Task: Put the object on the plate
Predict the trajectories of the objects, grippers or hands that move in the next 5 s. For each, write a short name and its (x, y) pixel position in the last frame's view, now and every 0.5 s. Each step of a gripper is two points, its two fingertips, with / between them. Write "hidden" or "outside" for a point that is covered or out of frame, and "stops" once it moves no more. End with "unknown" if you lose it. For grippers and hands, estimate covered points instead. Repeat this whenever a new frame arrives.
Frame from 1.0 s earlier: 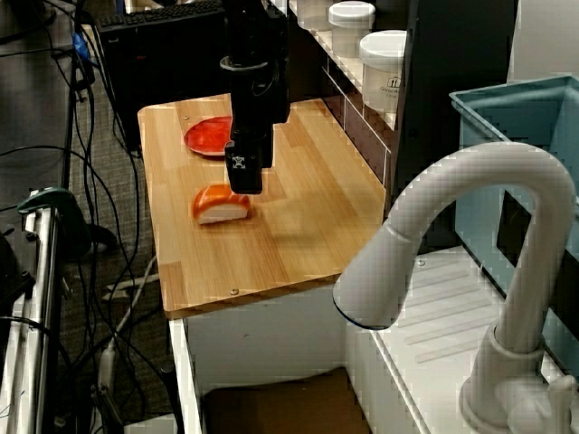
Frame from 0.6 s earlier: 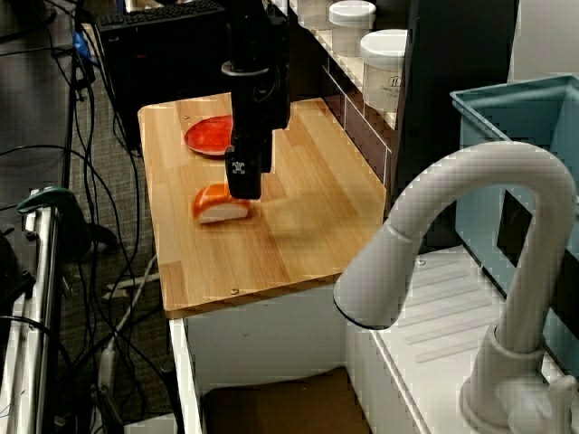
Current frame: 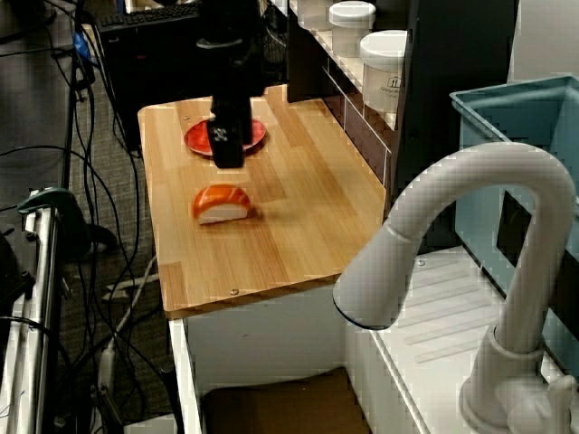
orange and white salmon sushi: (222, 204) (222, 204) (222, 204) (222, 204) (222, 204) (223, 192) (237, 137) (235, 110) (222, 106) (217, 118) (223, 133)
black robot gripper: (229, 166)/(241, 143) (222, 193)/(233, 166) (223, 203)/(233, 175) (214, 214)/(225, 184) (215, 227)/(224, 196) (220, 209)/(227, 186) (236, 151)/(242, 131) (235, 124)/(240, 104) (223, 119)/(227, 100) (217, 131)/(222, 112) (223, 147)/(227, 128)

